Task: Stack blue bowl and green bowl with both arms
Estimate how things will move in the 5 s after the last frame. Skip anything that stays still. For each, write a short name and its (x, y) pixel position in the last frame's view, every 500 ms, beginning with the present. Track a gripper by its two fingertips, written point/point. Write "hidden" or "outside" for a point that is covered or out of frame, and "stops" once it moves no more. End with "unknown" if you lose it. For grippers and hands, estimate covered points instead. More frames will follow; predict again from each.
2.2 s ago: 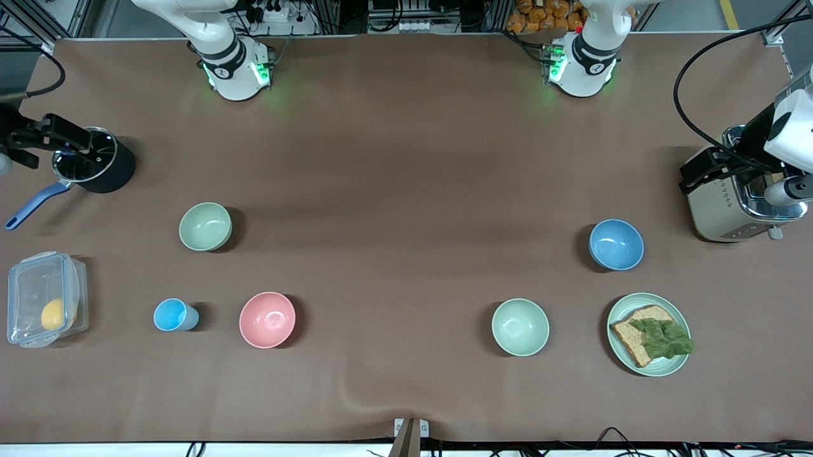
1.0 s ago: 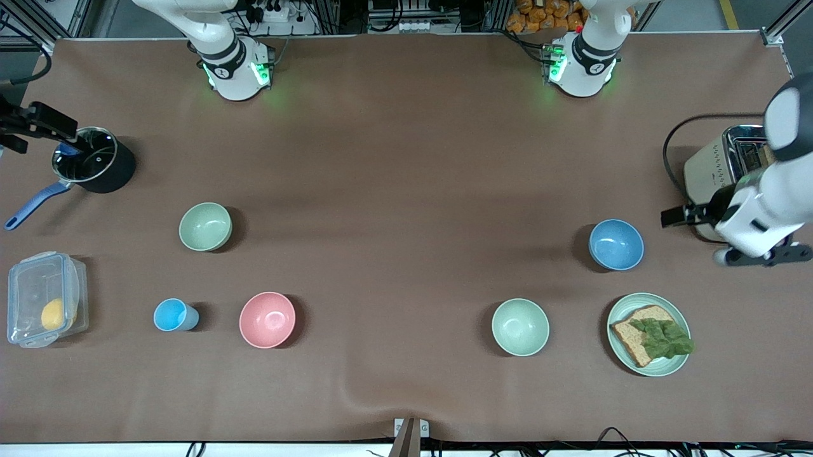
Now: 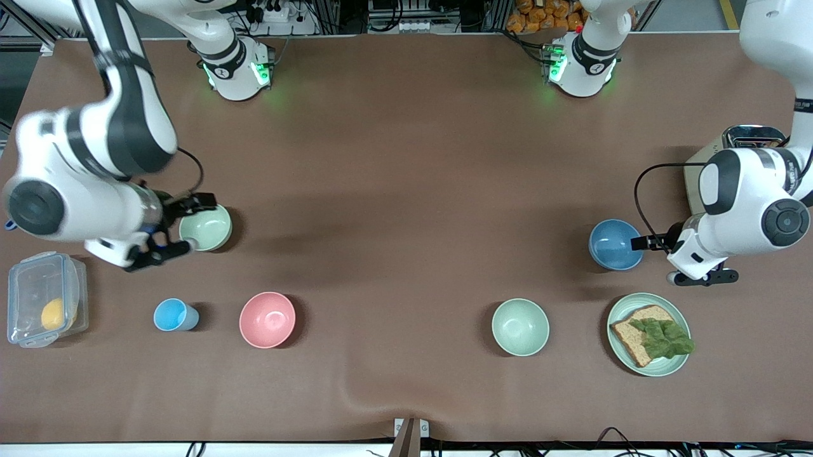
green bowl: (205, 227) (205, 227) (205, 227) (205, 227) (203, 228) (201, 231) (216, 235) (250, 234) (324, 234) (378, 239) (416, 245)
blue bowl: (616, 245) (616, 245) (616, 245) (616, 245) (615, 249) (615, 257) (619, 266) (618, 272) (614, 273) (597, 273) (575, 274)
robot's left gripper: (635, 247)/(671, 244) (630, 253)/(665, 250) (628, 253)/(662, 250) (627, 254)/(653, 252) (635, 253)/(641, 253) (637, 255)/(639, 254) (645, 266)/(646, 266) (644, 272)/(646, 272) (642, 272)/(644, 272) (625, 272)/(626, 271) (599, 269)/(601, 269)
robot's right gripper: (176, 220)/(214, 207) (203, 234)/(236, 223) (207, 234)/(238, 225) (210, 230)/(239, 222) (221, 225)/(233, 222) (222, 224)/(226, 224) (240, 226)/(242, 225) (267, 222)/(269, 222) (347, 214)/(349, 213) (393, 225)/(393, 224) (425, 226)/(425, 225)

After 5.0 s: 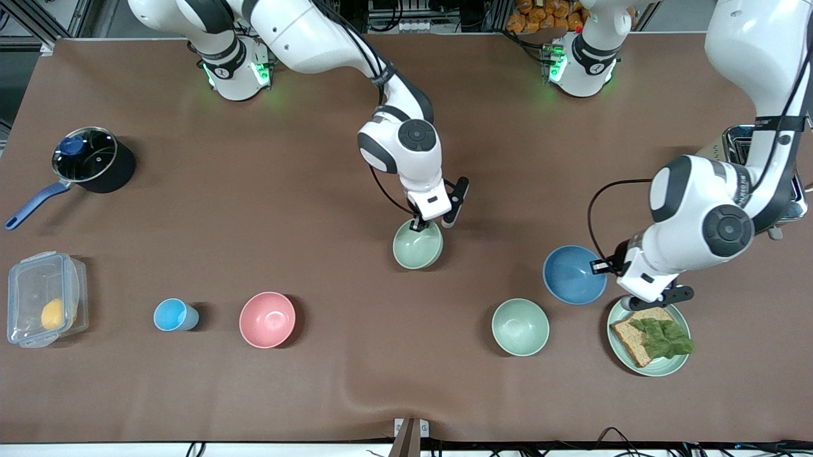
blue bowl: (574, 274) (553, 272) (533, 269) (505, 265) (486, 265) (476, 266) stops
robot's left gripper: (598, 269)/(600, 269) (584, 267)/(585, 266) (557, 261)/(559, 260) (528, 254)/(530, 254) (508, 253)/(509, 252) (496, 254)/(498, 253) stops
robot's right gripper: (425, 226)/(426, 225) (421, 241)/(429, 224) (424, 243)/(438, 214) (366, 251)/(389, 222) (282, 264)/(316, 237) (207, 243)/(249, 219) (166, 227)/(212, 206) (173, 236)/(218, 216) (260, 272)/(296, 252) (336, 278)/(371, 267) (348, 266)/(375, 284)

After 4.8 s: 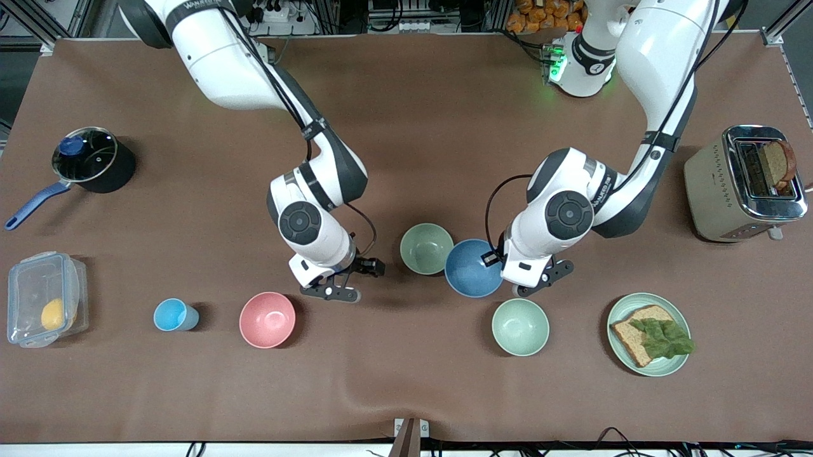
blue bowl: (475, 268) (475, 268) (467, 268) (458, 266) (440, 257) (429, 254) (425, 252) stops
robot's left gripper: (497, 256)/(498, 255) (497, 256)/(498, 255) (493, 256)/(494, 255) (480, 254)/(481, 253) (462, 244)/(463, 243) (451, 241)/(453, 240) (446, 239)/(448, 238) (440, 242)/(455, 232) (454, 265)/(483, 244) (547, 260)/(583, 237) (641, 217)/(687, 203)
robot's right gripper: (341, 269)/(375, 275) (364, 260)/(386, 283) (381, 255)/(401, 279) (387, 256)/(405, 282) (390, 259)/(406, 286) (391, 259)/(406, 287) (391, 260)/(405, 288) (391, 260)/(405, 288) (389, 262)/(404, 290) (372, 270)/(390, 297) (328, 259)/(353, 283)

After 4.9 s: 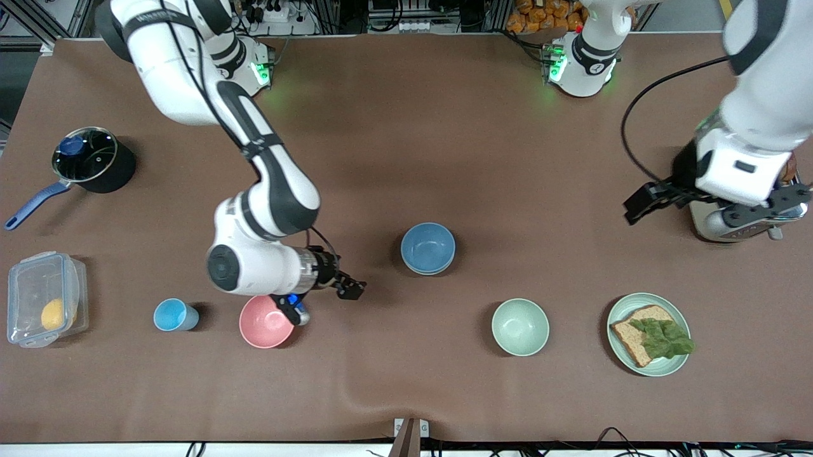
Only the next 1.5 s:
robot's left gripper: (630, 221)/(674, 205) (688, 205)/(737, 198) (679, 189)/(728, 183) (680, 184)/(729, 177)
robot's right gripper: (339, 260)/(363, 285) (224, 223)/(257, 239) (147, 185)/(196, 187) (96, 190)/(145, 190)

